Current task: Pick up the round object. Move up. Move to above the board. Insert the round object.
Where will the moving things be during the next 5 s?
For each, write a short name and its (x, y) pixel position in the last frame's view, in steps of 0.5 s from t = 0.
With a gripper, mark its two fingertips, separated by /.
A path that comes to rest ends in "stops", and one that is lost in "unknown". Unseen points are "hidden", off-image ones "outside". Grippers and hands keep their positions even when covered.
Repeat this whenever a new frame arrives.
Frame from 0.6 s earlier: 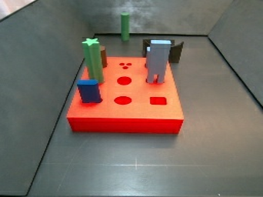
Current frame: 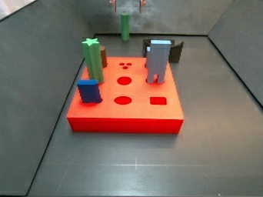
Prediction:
green cylinder: (125, 27) (125, 27) (125, 27) (125, 27) (125, 27) (126, 21) (127, 13) (128, 4) (130, 0) hidden hidden
gripper: (140, 13)/(118, 13) (138, 18)/(118, 19) (137, 24)/(117, 24) (131, 25)/(122, 25) (131, 25)/(122, 25) (130, 24)/(121, 24) (130, 14)/(121, 14) (133, 1)/(123, 1) outside outside outside

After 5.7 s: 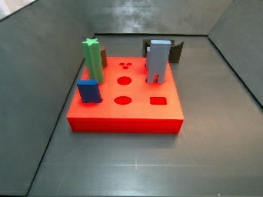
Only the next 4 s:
green cylinder: hidden hidden hidden hidden (139, 28) (130, 44) (121, 60) (121, 60) (126, 69)
gripper: outside outside outside outside (148, 28)/(128, 28) (132, 48)/(114, 48) (131, 60)/(116, 56) (131, 60)/(116, 57) (135, 67)/(121, 64)

